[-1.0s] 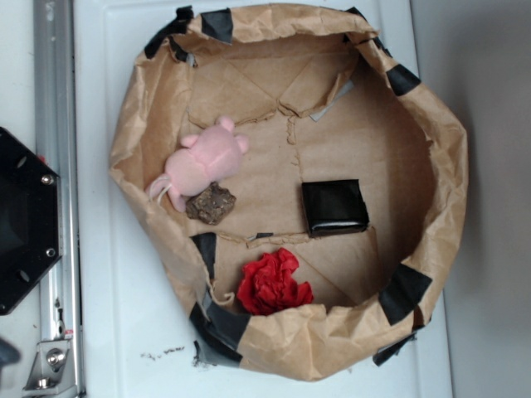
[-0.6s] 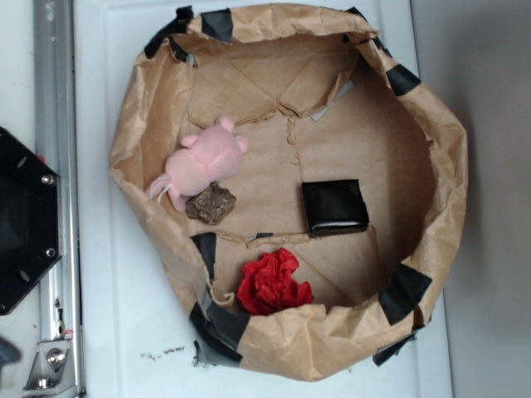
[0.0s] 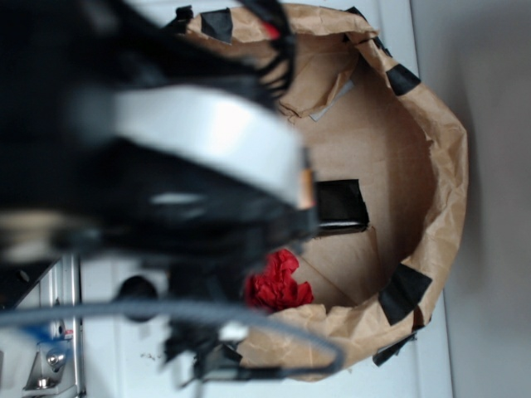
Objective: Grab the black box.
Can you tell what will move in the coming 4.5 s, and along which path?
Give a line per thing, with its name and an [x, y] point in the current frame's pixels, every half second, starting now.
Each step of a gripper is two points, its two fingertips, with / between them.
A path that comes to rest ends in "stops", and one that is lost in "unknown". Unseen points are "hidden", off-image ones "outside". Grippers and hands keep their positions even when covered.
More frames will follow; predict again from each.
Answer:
black box: [334, 207] [334, 207] [334, 207] [334, 207] [334, 207] hidden hidden [341, 171] [331, 158] [299, 158]
robot gripper: [207, 328]/[212, 174] [280, 287]/[280, 158] [304, 269]/[303, 154] [329, 252]/[326, 150] [337, 252]/[333, 160] [334, 260]/[329, 177] [369, 239]/[356, 174] [381, 208]/[361, 147] [378, 196]/[358, 134] [347, 196]/[326, 132]

